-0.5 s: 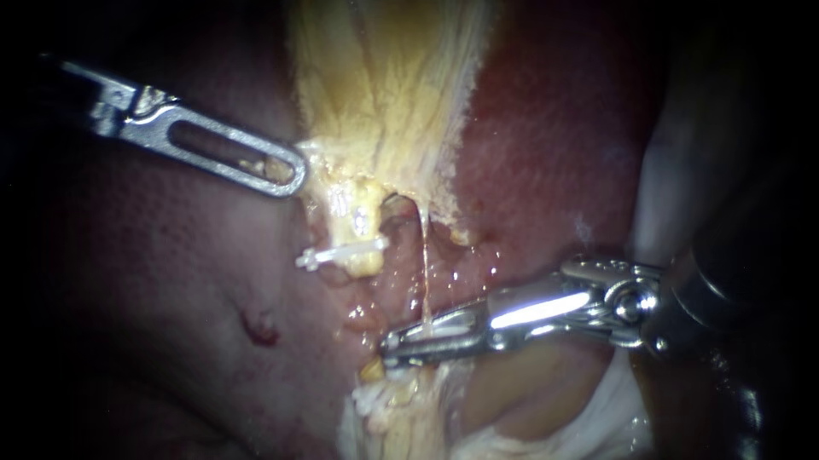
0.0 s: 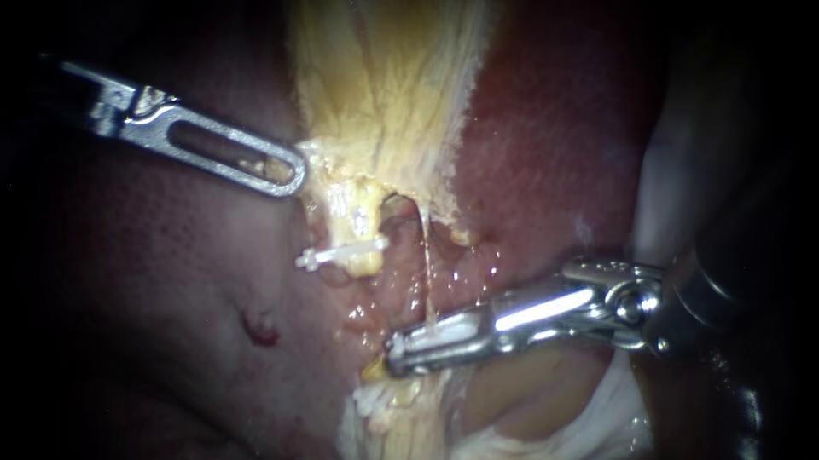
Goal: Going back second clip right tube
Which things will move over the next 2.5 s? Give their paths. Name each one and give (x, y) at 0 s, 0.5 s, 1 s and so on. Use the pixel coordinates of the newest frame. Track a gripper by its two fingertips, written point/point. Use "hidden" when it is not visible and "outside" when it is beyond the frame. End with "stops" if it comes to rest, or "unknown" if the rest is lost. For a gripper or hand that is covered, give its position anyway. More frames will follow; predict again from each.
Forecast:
white surgical clip: (434, 336) (431, 321) (428, 316) (424, 319) (426, 319) (432, 317)
white surgical clip: (342, 254) (342, 254) (342, 254) (342, 254) (348, 259) (383, 272)
left gripper: (303, 178)/(299, 183) (303, 179)/(299, 184) (303, 179)/(299, 184) (303, 180)/(299, 185) (309, 188)/(306, 193) (358, 213)/(354, 218)
right gripper: (390, 340)/(389, 369) (391, 313)/(390, 362) (414, 282)/(415, 345) (451, 249)/(456, 320) (495, 230)/(500, 305) (508, 229)/(514, 306)

